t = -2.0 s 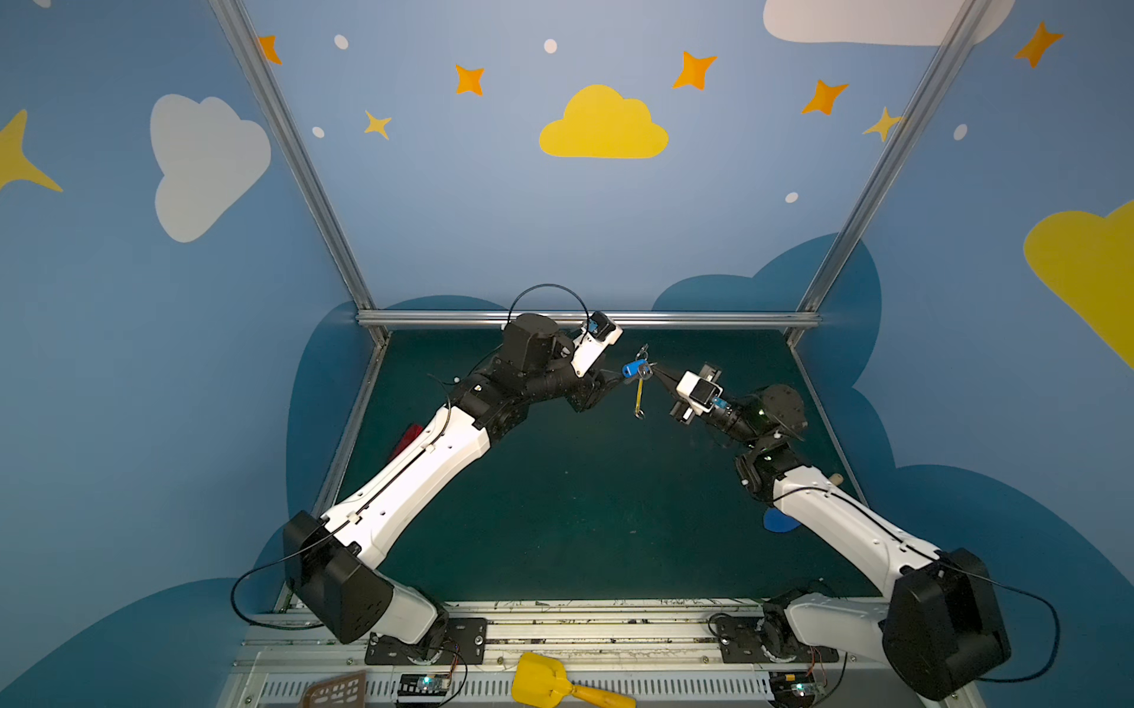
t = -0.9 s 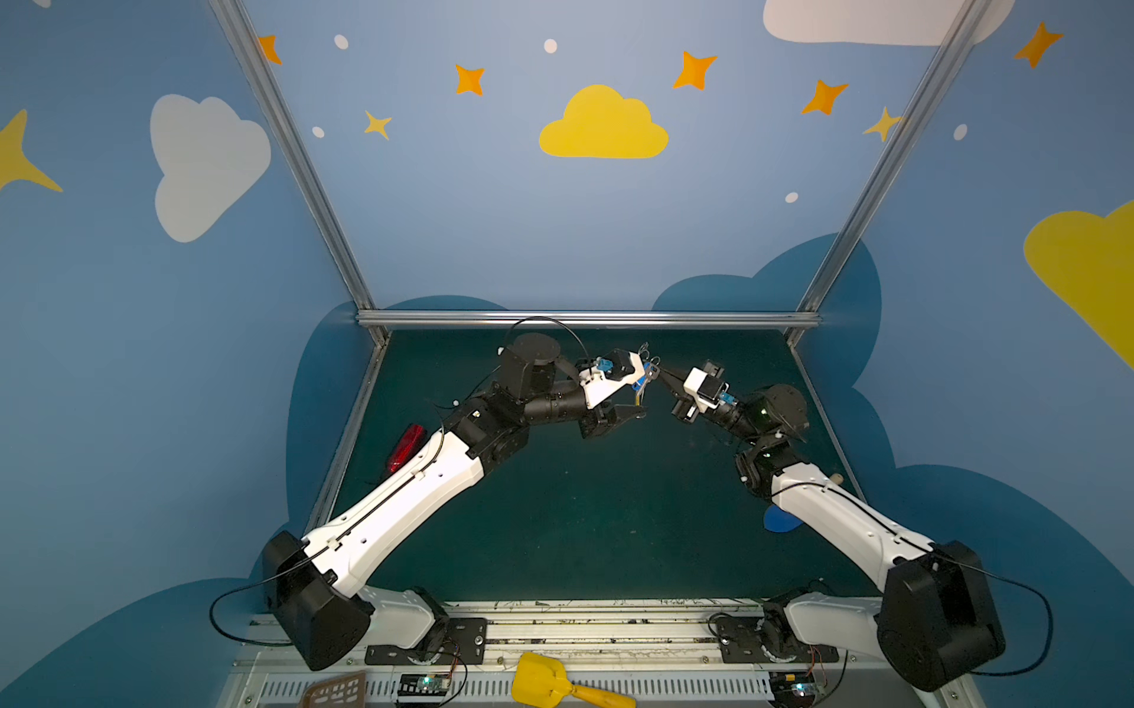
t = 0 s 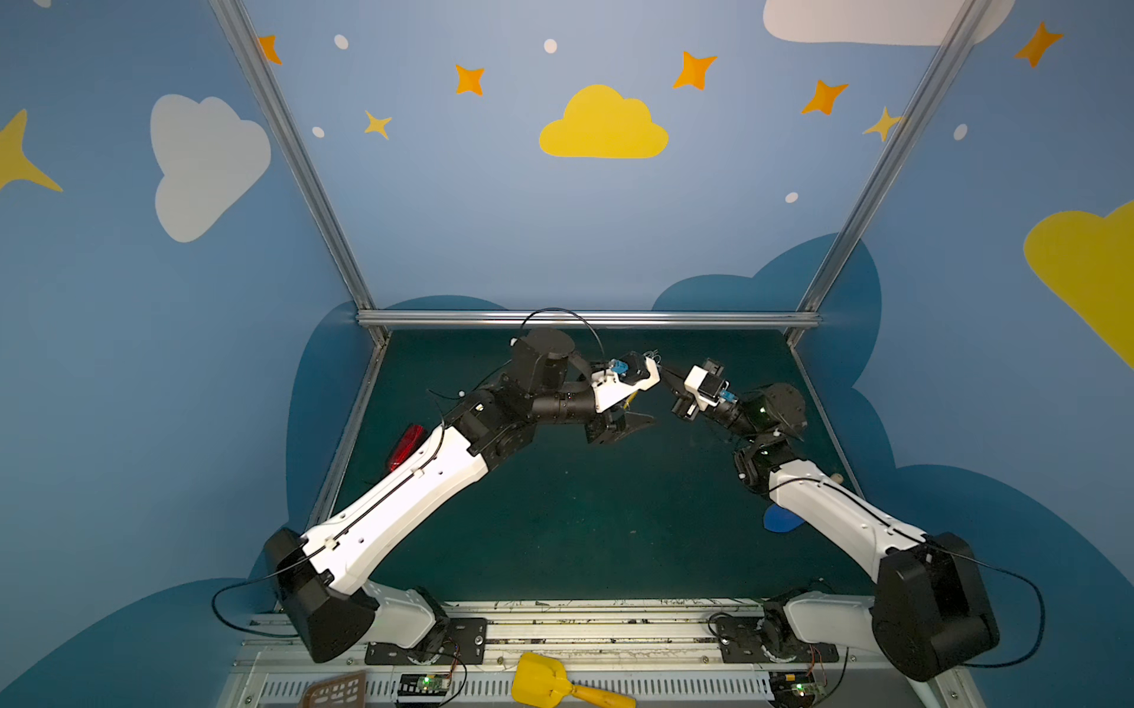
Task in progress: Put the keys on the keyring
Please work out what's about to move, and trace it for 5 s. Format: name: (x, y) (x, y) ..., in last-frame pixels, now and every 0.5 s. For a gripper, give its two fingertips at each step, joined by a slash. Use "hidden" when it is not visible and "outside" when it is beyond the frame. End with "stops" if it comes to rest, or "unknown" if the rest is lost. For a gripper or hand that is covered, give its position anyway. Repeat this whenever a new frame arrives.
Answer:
metal keyring with yellow grip: (638, 384) (640, 379) (638, 382) (642, 406) (636, 413) stops
blue-headed key: (649, 375) (650, 379) (649, 391) (650, 397) (655, 398) (649, 398) (648, 398) (650, 398) (649, 398) stops
left gripper: (652, 409)/(656, 421) (633, 389)/(635, 394) (627, 386)/(627, 390) (617, 392)/(617, 395) (624, 390)/(624, 396) (632, 388)/(632, 395) stops
right gripper: (661, 368)/(659, 373) (659, 368)/(657, 373) (658, 380)/(656, 385) (657, 388)/(656, 393) (658, 388)/(658, 394) (655, 387)/(655, 393) (654, 387)/(655, 394) (655, 389)/(657, 396) (651, 388)/(653, 398) stops

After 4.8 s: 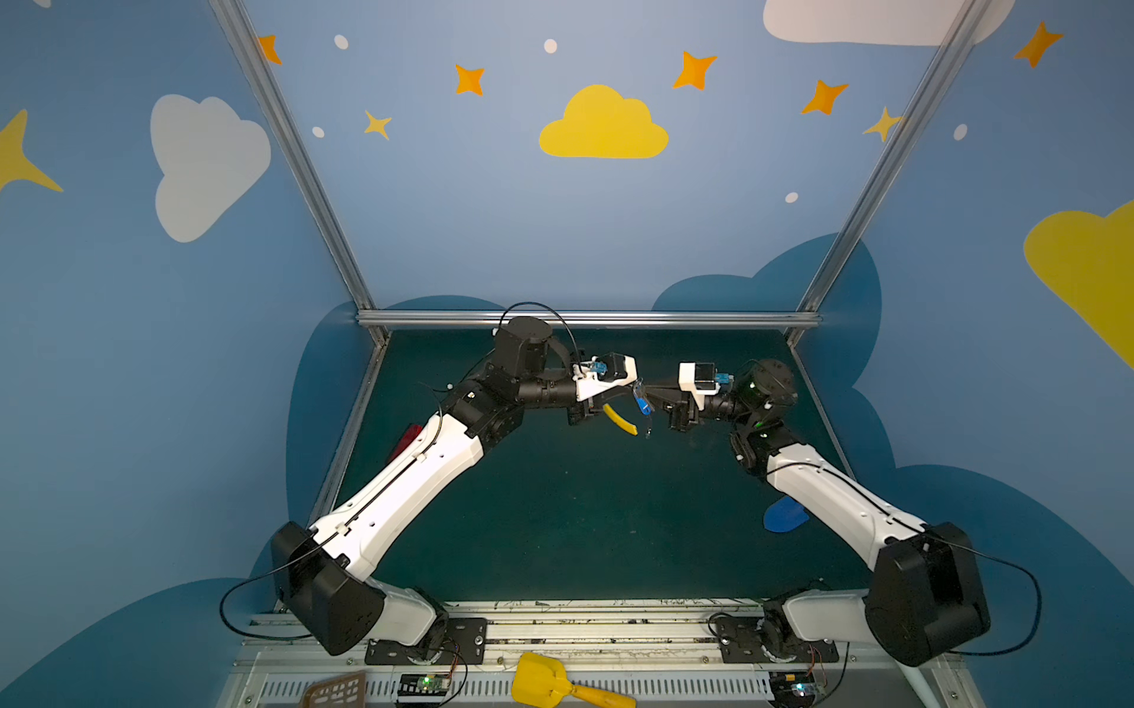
metal keyring with yellow grip: (626, 411) (633, 416) (614, 427) (620, 435) (626, 424) (636, 421) (647, 415) (643, 414) (634, 417) stops
blue-headed key: (643, 402) (636, 402) (630, 414) (626, 421) (638, 407) (641, 404) (644, 396) (645, 397) stops
right gripper: (645, 388)/(647, 398) (641, 386)/(641, 393) (650, 401)/(652, 408) (645, 411)/(641, 430) (643, 423)/(640, 441) (645, 411)/(641, 429) (646, 400)/(644, 408) (645, 398)/(644, 405) (646, 403)/(644, 409) (651, 407)/(649, 414) (673, 407)/(671, 419)

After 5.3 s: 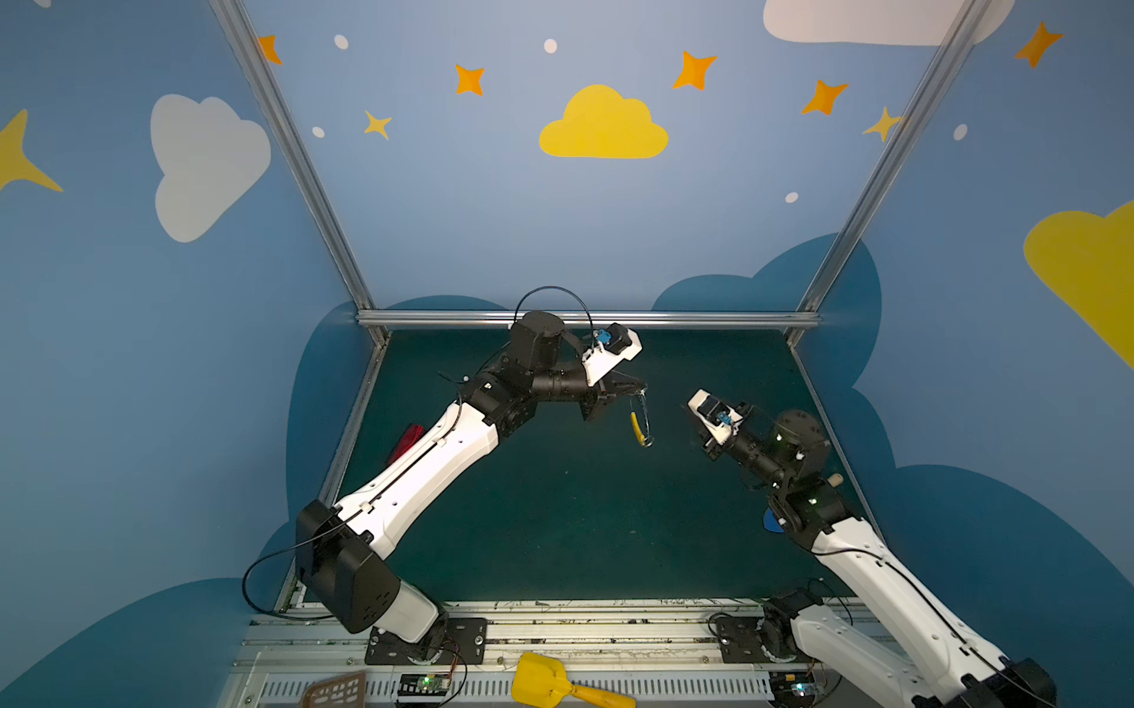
left gripper: (645, 384)/(645, 389) (643, 393)/(643, 398) (642, 398)/(642, 403) (641, 400)/(641, 405) stops
right gripper: (686, 407)/(684, 423) (659, 391)/(659, 404) (647, 399)/(647, 406) stops

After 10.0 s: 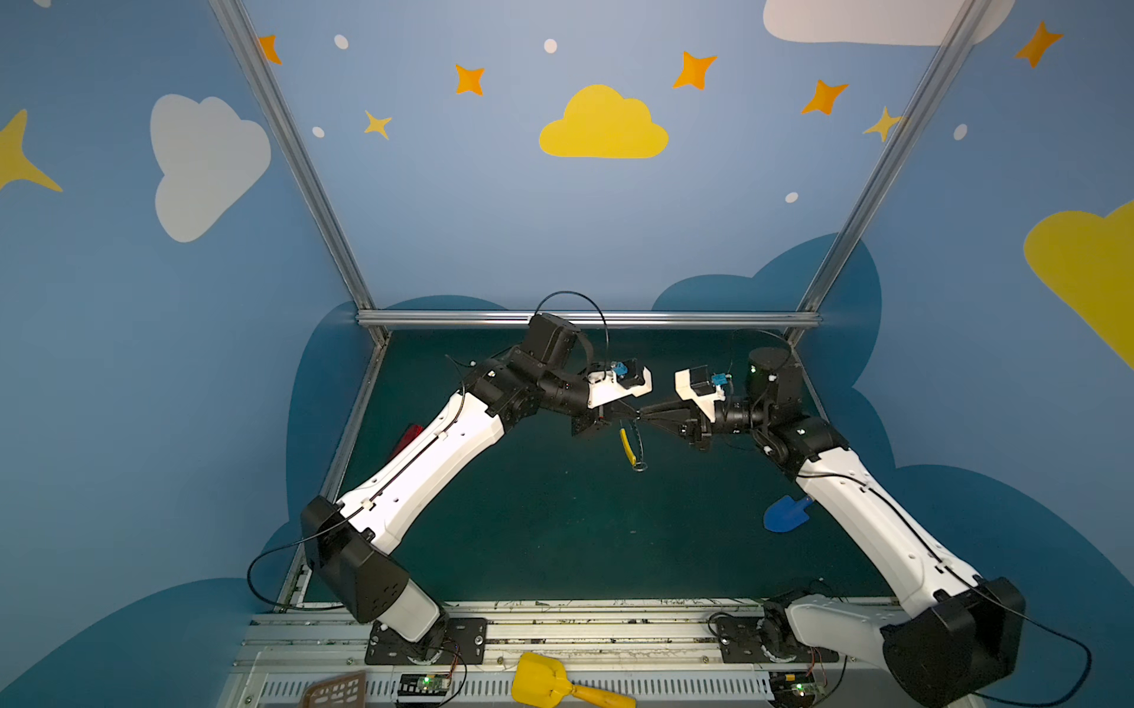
blue-headed key: (636, 428) (633, 429) (630, 427) (631, 418) (635, 414) (634, 407) (635, 400) (635, 405) stops
right gripper: (638, 409)/(638, 416) (636, 410)/(636, 417) (637, 410)/(637, 421) (640, 402)/(642, 426) (635, 397)/(638, 417) (635, 399)/(636, 411) (641, 399)/(639, 405) (644, 402)/(643, 407) (649, 404)/(651, 411) (670, 398)/(675, 412) (655, 399)/(658, 410)

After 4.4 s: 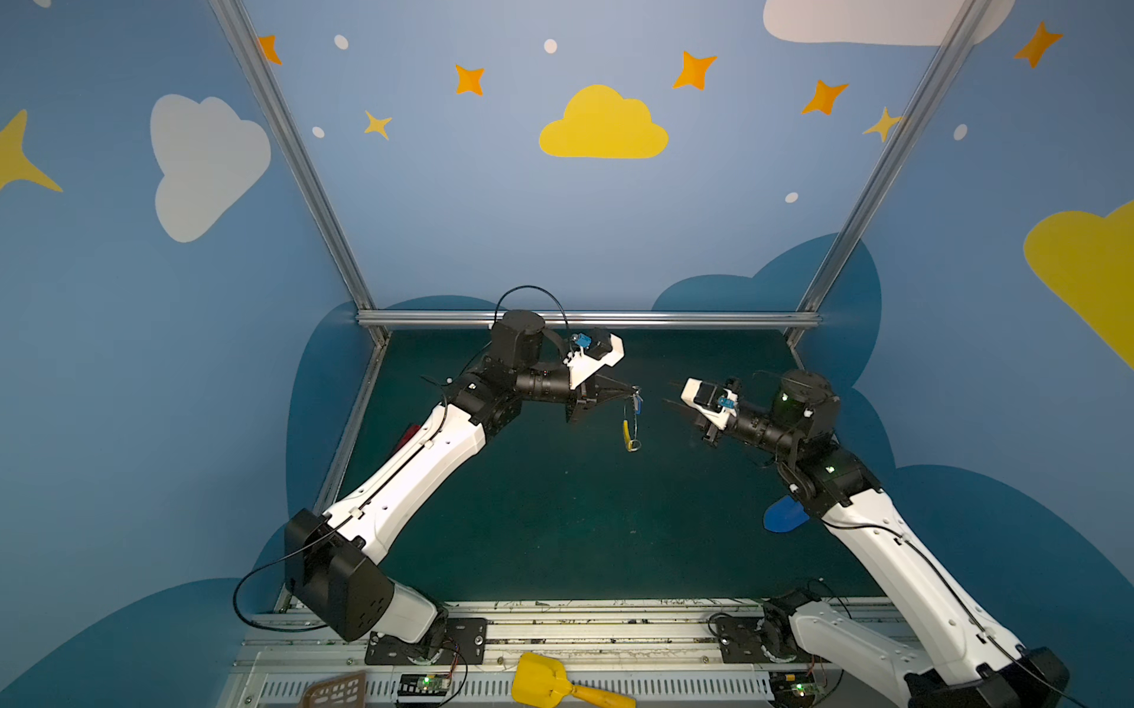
right gripper: (672, 398)/(677, 412) (657, 399)/(660, 410) (642, 400)/(643, 408) (634, 400)/(634, 409) (632, 401)/(632, 406) (628, 394)/(628, 399) (626, 391)/(626, 396) (626, 389)/(626, 397) (625, 387)/(627, 399) stops

